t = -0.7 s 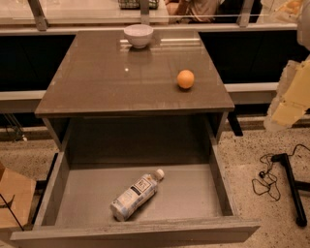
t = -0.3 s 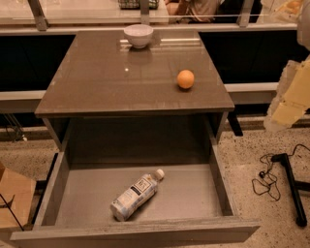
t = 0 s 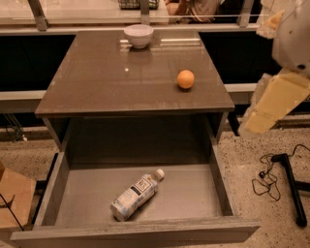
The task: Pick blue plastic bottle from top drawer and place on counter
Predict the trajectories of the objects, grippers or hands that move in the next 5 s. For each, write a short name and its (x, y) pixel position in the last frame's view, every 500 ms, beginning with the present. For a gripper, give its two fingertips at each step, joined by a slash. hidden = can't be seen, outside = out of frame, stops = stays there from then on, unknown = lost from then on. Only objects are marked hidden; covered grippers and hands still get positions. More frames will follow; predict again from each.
robot gripper with yellow fingers: (245, 135)/(258, 31) (233, 136)/(251, 37) (206, 151)/(229, 57) (179, 175)/(202, 87) (169, 184)/(190, 99) (166, 186)/(184, 105) (163, 193)/(173, 119) (165, 196)/(163, 128) (165, 196)/(157, 132) (164, 196)/(152, 135) (165, 201)/(147, 145)

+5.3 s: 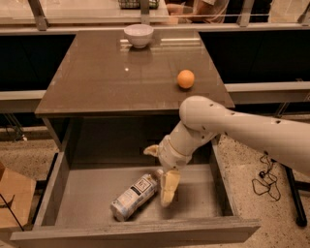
plastic bottle with blue and white label: (137, 196) (137, 196) (134, 199) (131, 198) (130, 194) (134, 183) (142, 158) (140, 114) (137, 75) (131, 68) (126, 72)
robot gripper with yellow fingers: (165, 205)/(144, 152) (164, 215)/(144, 164) (155, 218)/(140, 175) (142, 206)/(135, 180) (140, 202)/(135, 177) (143, 192)/(139, 167) (153, 168)/(149, 142) (151, 123)/(148, 97) (147, 84)/(143, 59) (138, 76)/(136, 56) (132, 79)/(131, 61)

